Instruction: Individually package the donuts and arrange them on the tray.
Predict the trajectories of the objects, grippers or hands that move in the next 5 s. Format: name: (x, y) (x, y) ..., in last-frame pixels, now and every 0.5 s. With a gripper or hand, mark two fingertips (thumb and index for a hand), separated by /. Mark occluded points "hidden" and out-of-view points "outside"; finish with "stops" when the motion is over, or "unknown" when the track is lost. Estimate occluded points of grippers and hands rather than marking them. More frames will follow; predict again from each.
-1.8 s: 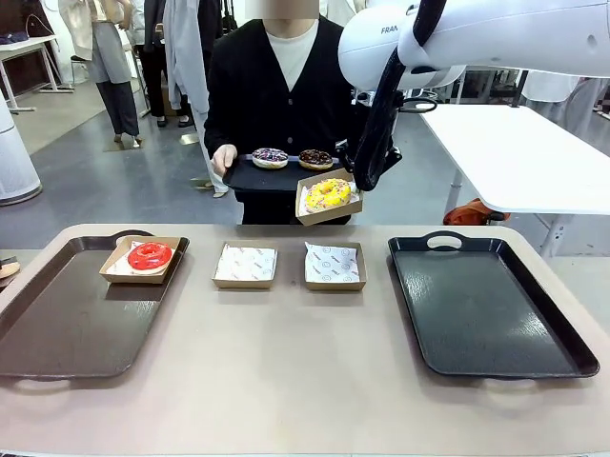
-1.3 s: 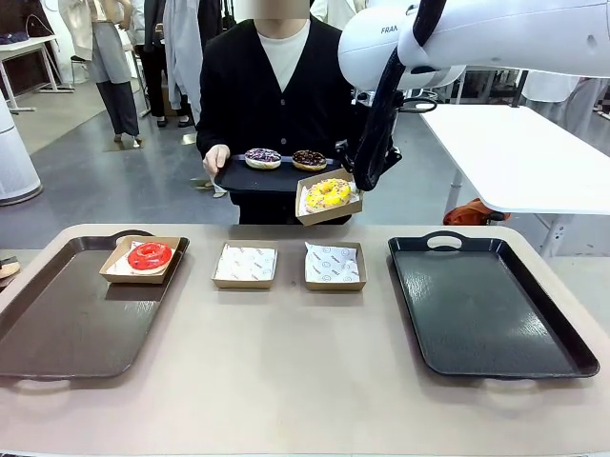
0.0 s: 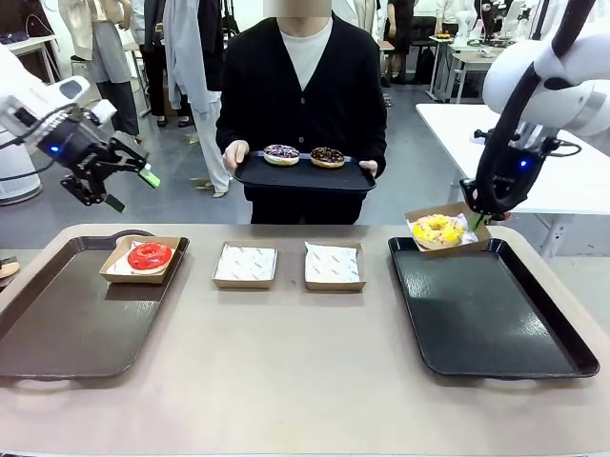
yellow sprinkled donut: (437, 231) (436, 240) (434, 248) (432, 257) (432, 257) (432, 257) (430, 264) (428, 271) stops
paper-lined cardboard box: (448, 229) (446, 238) (444, 247) (441, 256) (441, 256) (441, 256) (438, 264) (436, 271) stops
robot's left gripper: (157, 188)/(125, 211) (198, 209)/(163, 220) (217, 240)/(180, 241) (234, 255)/(196, 254) (240, 258)/(202, 257) (239, 258)/(201, 257) (233, 247)/(195, 246) (225, 247)/(185, 245) (230, 253)/(191, 251) (232, 256)/(193, 255) (235, 258)/(197, 258)
robot's right gripper: (471, 229)/(470, 229) (465, 258)/(464, 258) (465, 254)/(465, 254) (465, 254)/(465, 254) (465, 254)/(465, 254) (465, 254)/(465, 254) (463, 255)/(463, 255) (459, 272)/(458, 272) stops

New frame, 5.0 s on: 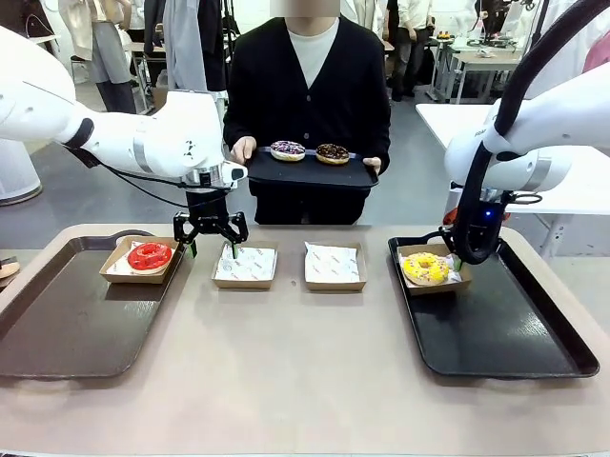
paper-lined cardboard box: (245, 266) (245, 266) (245, 266) (245, 266) (245, 266) (243, 266) (243, 266) (246, 263) (243, 215) (245, 201) (250, 197)
robot's left gripper: (235, 258)/(197, 258) (238, 260)/(200, 260) (234, 263)/(205, 263) (228, 264)/(210, 264) (222, 266)/(216, 266) (220, 266)/(219, 266) (220, 266)/(219, 266) (221, 260)/(220, 260) (216, 213)/(216, 213) (217, 197)/(217, 197) (223, 192)/(222, 192)
robot's right gripper: (456, 268)/(455, 268) (453, 263)/(452, 263) (455, 258)/(450, 257) (462, 253)/(445, 250) (474, 251)/(437, 246) (478, 249)/(438, 243) (478, 249)/(438, 244) (476, 247)/(438, 239) (510, 232)/(489, 203) (533, 255)/(528, 215) (550, 259)/(554, 217)

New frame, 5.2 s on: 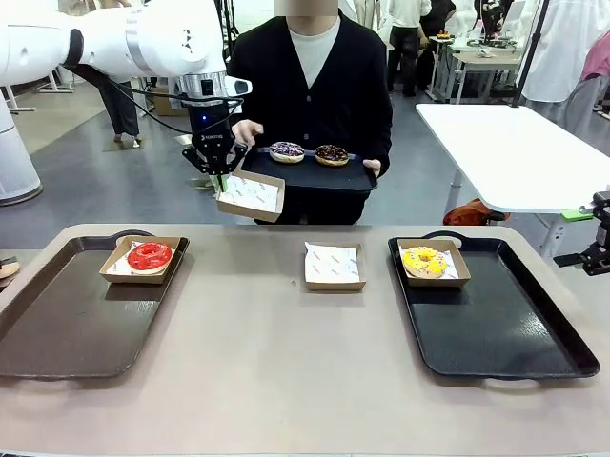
white-striped sprinkled donut: (287, 152) (287, 153) (283, 147) (278, 139) (269, 169) (259, 190) (250, 196) (244, 193) (237, 191) (199, 214) (155, 249)
chocolate sprinkled donut: (332, 155) (332, 156) (332, 157) (332, 158) (332, 157) (332, 157) (329, 159) (324, 161) (319, 163) (318, 161) (326, 161)
paper-lined cardboard box: (251, 196) (251, 197) (251, 197) (251, 197) (251, 197) (251, 198) (246, 198) (237, 195) (229, 193) (188, 215) (140, 251)
small black serving tray: (309, 170) (310, 171) (309, 173) (309, 174) (310, 173) (311, 173) (308, 175) (304, 177) (299, 179) (298, 178) (304, 177)
hand on the left: (262, 130)/(253, 146) (274, 154)/(290, 155) (270, 149)/(290, 152) (264, 142)/(287, 146) (251, 170)/(268, 178) (238, 191)/(251, 201) (233, 191)/(241, 201) (233, 180)/(234, 189) (233, 169)/(227, 178) (232, 167)/(227, 177) (238, 166)/(234, 176)
hand on the right: (363, 162)/(374, 176) (364, 163)/(374, 177) (364, 164)/(373, 178) (363, 165)/(373, 178) (364, 163)/(373, 177) (364, 162)/(374, 175) (361, 163)/(371, 177) (356, 166)/(367, 179) (352, 169)/(362, 181) (350, 167)/(361, 180) (357, 167)/(369, 179)
robot's left gripper: (223, 191)/(223, 191) (224, 192)/(224, 192) (224, 192)/(224, 192) (224, 192)/(224, 192) (224, 192)/(224, 192) (224, 192)/(224, 192) (224, 192)/(224, 192) (224, 192)/(224, 192) (209, 185)/(209, 185) (156, 205)/(155, 205) (103, 249)/(103, 249)
robot's right gripper: (554, 262)/(559, 220) (554, 262)/(559, 220) (554, 263)/(559, 221) (554, 263)/(559, 221) (554, 263)/(559, 221) (554, 263)/(559, 221) (554, 263)/(559, 221) (554, 263)/(559, 221) (531, 256)/(523, 218) (467, 241)/(437, 212) (418, 231)/(381, 212)

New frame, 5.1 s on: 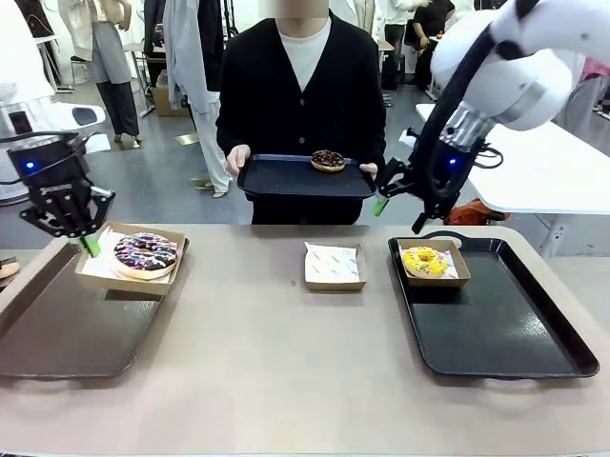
white-striped sprinkled donut: (146, 256) (117, 274) (109, 278) (108, 278) (106, 282) (103, 289) (107, 298) (110, 305) (113, 309) (114, 312) (116, 315)
paper-lined cardboard box: (131, 259) (101, 276) (92, 280) (92, 280) (90, 283) (89, 289) (92, 299) (96, 307) (99, 311) (101, 315) (103, 318)
robot's left gripper: (95, 255)/(94, 256) (60, 276)/(59, 276) (56, 277)/(55, 277) (56, 276)/(55, 276) (55, 279)/(54, 279) (55, 284)/(54, 284) (61, 297)/(60, 297) (65, 300)/(64, 300) (68, 306)/(68, 306) (93, 306)/(55, 310) (95, 304)/(56, 308)
robot's right gripper: (411, 233)/(374, 215) (386, 250)/(349, 240) (387, 249)/(350, 239) (387, 249)/(350, 239) (388, 254)/(349, 251) (376, 252)/(338, 253) (378, 257)/(341, 257) (376, 261)/(339, 260) (364, 264)/(346, 264) (356, 264)/(352, 264) (353, 263)/(353, 263)

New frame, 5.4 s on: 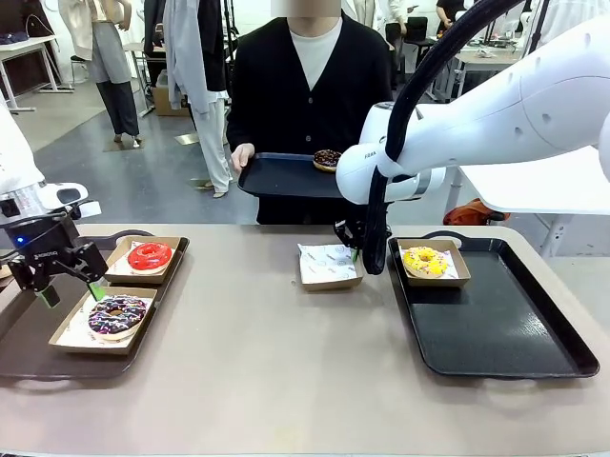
chocolate sprinkled donut: (329, 161) (329, 160) (329, 159) (330, 158) (329, 158) (329, 158) (324, 151) (319, 144) (314, 137) (319, 174) (331, 192)
paper-lined cardboard box: (331, 266) (330, 239) (329, 214) (331, 198) stops
hand on the left: (243, 165)/(238, 174) (243, 164)/(238, 173) (243, 163)/(238, 172) (248, 159)/(243, 169) (271, 143)/(267, 154) (295, 126)/(291, 139) (299, 132)/(303, 140) (304, 138)/(316, 141) (309, 145)/(329, 142) (306, 187)/(324, 186) (295, 175)/(302, 181)
robot's left gripper: (99, 299)/(55, 305) (95, 275)/(58, 291) (11, 200)/(6, 245) outside outside stops
robot's right gripper: (353, 259)/(353, 259) (352, 240)/(351, 240) (355, 204)/(355, 204) (358, 189)/(357, 189) stops

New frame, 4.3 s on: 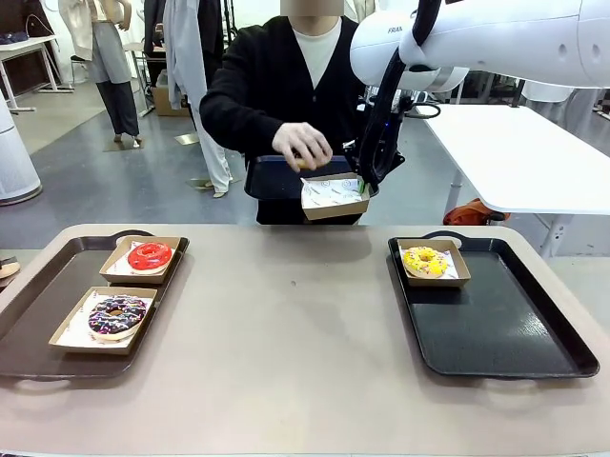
chocolate sprinkled donut: (308, 158) (330, 191) (332, 193) (333, 194) (396, 204) (453, 247) (460, 256) (468, 266) (470, 283) (466, 306) (462, 315)
paper-lined cardboard box: (335, 196) (335, 197) (335, 198) (335, 198) (403, 207) (461, 250) (470, 260) (478, 269) (480, 285) (474, 308) (471, 316)
small black serving tray: (312, 178) (312, 179) (307, 180) (291, 181) (285, 182) (302, 179) (349, 167) (397, 156) (430, 148) (460, 148) (480, 155)
hand on the left: (296, 169)/(315, 169) (309, 195)/(323, 196) (274, 146)/(270, 158) (230, 172)/(222, 178) (225, 173)/(215, 182) (238, 174)/(232, 186) (297, 167)/(296, 179) (357, 161)/(360, 172) (405, 154)/(412, 165) (462, 157)/(470, 167) (492, 165)/(499, 174)
hand on the right: outside outside outside (345, 169)/(353, 179) (341, 169)/(353, 182) (352, 164)/(363, 174) (380, 150)/(390, 160) (407, 137)/(417, 145) (420, 128)/(430, 134) (436, 127)/(448, 132) (454, 133)/(467, 137)
robot's right gripper: (361, 192)/(361, 192) (361, 192)/(361, 192) (361, 192)/(361, 192) (363, 192)/(363, 192) (428, 199)/(427, 199) (489, 240)/(489, 240) (506, 263)/(505, 263) (507, 260)/(506, 260) (506, 276)/(505, 275) (500, 297)/(499, 297) (495, 308)/(494, 308)

